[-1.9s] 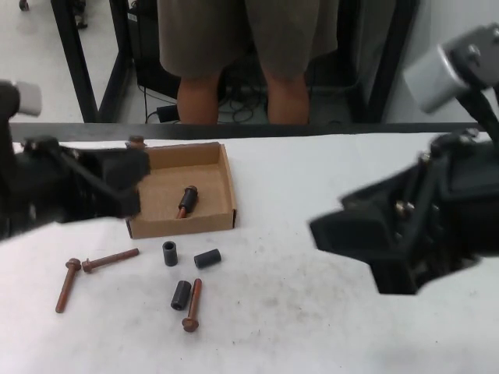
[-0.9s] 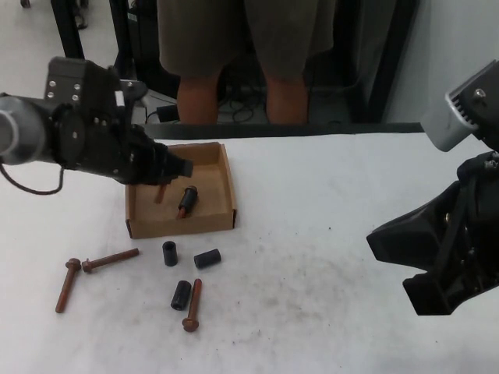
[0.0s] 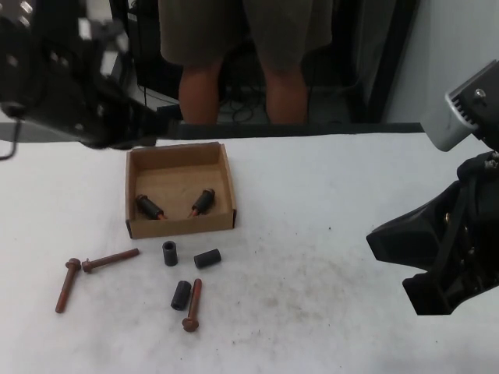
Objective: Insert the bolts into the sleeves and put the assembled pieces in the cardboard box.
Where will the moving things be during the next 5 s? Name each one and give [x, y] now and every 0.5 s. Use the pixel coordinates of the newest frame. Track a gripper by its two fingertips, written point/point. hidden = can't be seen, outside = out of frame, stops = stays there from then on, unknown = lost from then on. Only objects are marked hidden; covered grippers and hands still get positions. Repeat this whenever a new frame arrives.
copper bolt with black sleeve: [202, 203] [186, 202] [182, 201] stops
robot's left gripper: [155, 143]/[158, 143] [80, 173]/[81, 173] outside outside outside outside outside outside outside outside outside
robot's right gripper: [383, 245]/[383, 245] [383, 245]/[383, 245] [380, 248]/[380, 247] [250, 237]/[249, 211] [217, 277]/[203, 261] [201, 312]/[185, 299] [202, 315]/[185, 303] [195, 317]/[177, 306] [196, 316]/[189, 312] [188, 317]/[182, 310] [191, 254]/[189, 242]

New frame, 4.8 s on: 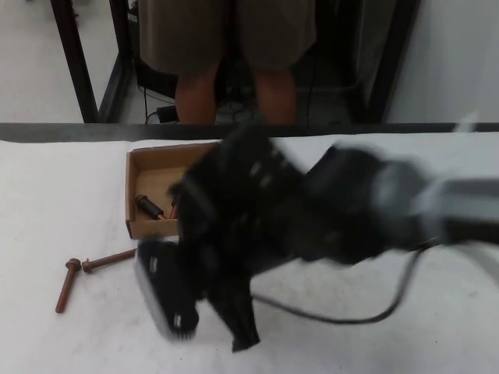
copper bolt: hidden [292, 249] [387, 242] [397, 251] [400, 248] [399, 234] [405, 222] [398, 206] [340, 171] [228, 136] [179, 112]
black sleeve: hidden [174, 294] [174, 294] [174, 294] [175, 294] [176, 296] [178, 295] [178, 297] [178, 298] [183, 286] [180, 236]
robot's left gripper: outside [11, 243]/[43, 248] [124, 287]/[154, 293] [139, 283]/[168, 293] [157, 277]/[184, 285] [157, 291]/[184, 299] [160, 293]/[184, 301] [173, 304]/[187, 308] [184, 268]/[198, 275] [183, 283]/[196, 292] [183, 220]/[196, 227]
robot's right gripper: [177, 276]/[173, 265] [273, 245]/[272, 230] [387, 244]/[389, 228] [401, 258]/[403, 242] [395, 249]/[397, 233] [394, 247]/[397, 231] [407, 221]/[410, 207] [407, 221]/[410, 207] [340, 168]/[346, 157] [209, 151]/[218, 147] [177, 99]/[187, 99]

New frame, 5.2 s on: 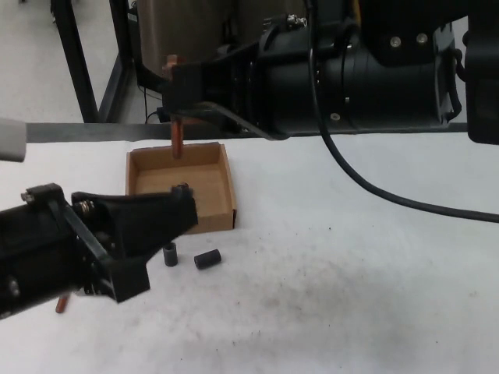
copper bolt: [175, 106] [173, 108] [170, 110] [169, 111] [168, 110] [166, 120] [169, 139] [167, 160] [160, 180] [171, 179] [182, 184]
black sleeve: [177, 206] [166, 194] [168, 191] [170, 189] [168, 184] [165, 171] [167, 170] [166, 164] [162, 164] [173, 168] [184, 176]
robot's left gripper: [171, 204]/[185, 209] [158, 194]/[173, 197] [162, 192]/[177, 195] [162, 189]/[177, 193] [159, 178]/[174, 181] [159, 169]/[174, 173] [158, 169]/[174, 174] [157, 167]/[174, 173] [146, 148]/[164, 155] [170, 173]/[183, 175] [183, 174]/[195, 177]
robot's right gripper: [177, 99]/[187, 99] [177, 99]/[187, 99] [171, 102]/[181, 103] [171, 102]/[181, 103] [171, 102]/[181, 103] [162, 105]/[173, 107] [162, 133]/[172, 134] [155, 133]/[201, 132] [182, 149]/[226, 140] [355, 177]/[357, 175] [397, 192]/[397, 192]

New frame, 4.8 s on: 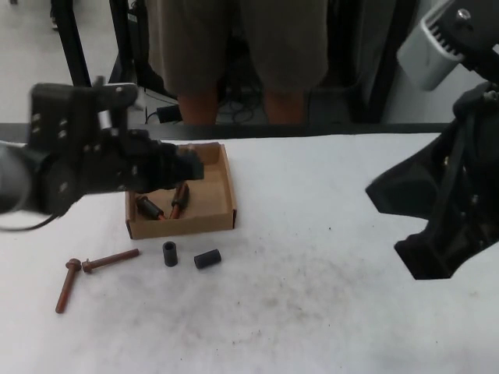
copper bolt with black sleeve: [179, 201] [179, 201] [214, 204] [213, 204] [213, 203] [213, 203] hidden hidden hidden hidden hidden
copper bolt: [183, 175] [179, 198] [172, 201] stops
black sleeve: [186, 166] [182, 192] [173, 196] stops
robot's left gripper: [185, 166]/[197, 168] [180, 184]/[193, 187] [175, 186]/[197, 186] [166, 161]/[167, 161] [116, 176]/[117, 176] [51, 208]/[52, 209] [38, 207]/[39, 207] stops
robot's right gripper: [388, 194]/[388, 194] [399, 191]/[399, 191] [400, 192]/[400, 191] [400, 192]/[400, 191] [400, 192]/[400, 192] [384, 185]/[384, 185] [243, 228]/[248, 201] [203, 257]/[200, 233] [200, 267]/[196, 244] [207, 276]/[201, 253] [215, 271]/[211, 252]

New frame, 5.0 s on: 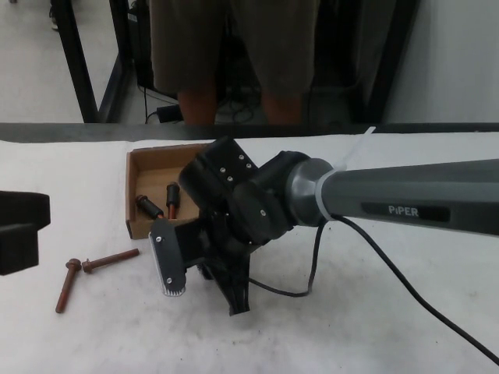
black sleeve: [207, 259] [207, 259] [211, 260] [248, 255] [293, 249] [338, 243] [341, 245] [344, 248] [344, 248] [345, 246] [336, 250]
copper bolt: [67, 285] [67, 285] [67, 285] [67, 285] [67, 285] [67, 285] [67, 285] [67, 285] [67, 285] [68, 285] [82, 251]
robot's left gripper: [37, 207]/[38, 207] [25, 202]/[26, 202] [24, 202]/[26, 202] [40, 209]/[42, 209] [96, 232]/[115, 236] [62, 271]/[91, 276] [63, 267]/[90, 272] [64, 273]/[90, 279] [51, 273]/[76, 277] [58, 279]/[81, 282] [72, 285]/[81, 285]
robot's right gripper: [215, 271]/[211, 252] [219, 268]/[214, 250] [224, 268]/[219, 253] [230, 271]/[231, 254] [281, 239]/[286, 218] [351, 261]/[357, 238] [357, 265]/[363, 241] [357, 265]/[363, 241] [357, 265]/[363, 241] [360, 263]/[366, 239] [363, 259]/[369, 236]

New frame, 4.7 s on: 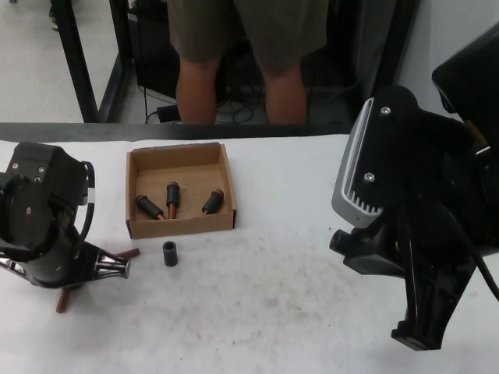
black sleeve: [346, 245] [329, 253] [298, 255] [221, 234] [193, 201] [198, 194] [201, 191] [197, 188] [200, 184] [203, 180] [203, 178]
copper bolt: [68, 285] [92, 228] [120, 175] [159, 145] [184, 141] [184, 140] [183, 139] [183, 139] [183, 136] stops
robot's left gripper: [69, 281]/[79, 282] [78, 283]/[87, 283] [117, 163]/[124, 159] [160, 128]/[165, 123] [182, 128]/[187, 124] stops
robot's right gripper: [360, 263]/[366, 239] [363, 259]/[369, 236] [312, 274]/[319, 253] [218, 253]/[230, 238] [194, 217]/[207, 205] [199, 211]/[213, 199] [204, 207]/[218, 195] [198, 205]/[213, 193] [201, 198]/[217, 189] [206, 195]/[221, 185] [207, 192]/[222, 181]

